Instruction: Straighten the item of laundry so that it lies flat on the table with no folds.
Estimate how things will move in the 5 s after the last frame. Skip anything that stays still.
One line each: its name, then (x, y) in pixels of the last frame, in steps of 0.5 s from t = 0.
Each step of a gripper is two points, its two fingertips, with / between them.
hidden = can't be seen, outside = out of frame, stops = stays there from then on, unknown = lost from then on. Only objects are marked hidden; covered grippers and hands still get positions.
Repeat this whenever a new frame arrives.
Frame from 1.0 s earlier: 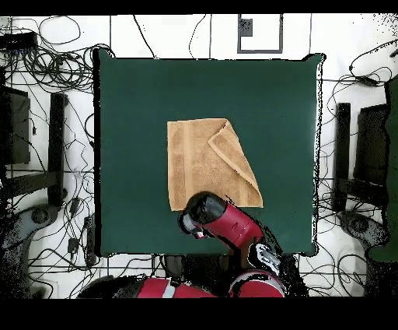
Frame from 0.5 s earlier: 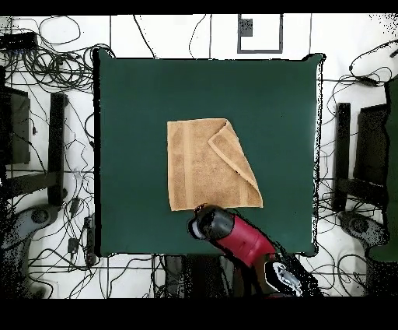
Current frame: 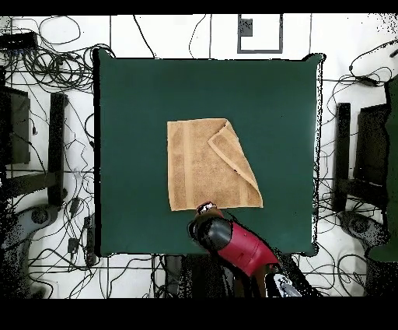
gripper: (211, 210)/(217, 220) (214, 210)/(220, 221) (222, 212)/(227, 223) (226, 211)/(231, 222) (230, 203)/(235, 213) (231, 202)/(236, 212) (231, 201)/(236, 211) (234, 192)/(239, 203) (237, 178)/(242, 189) (246, 161)/(251, 172) (253, 151)/(258, 162)

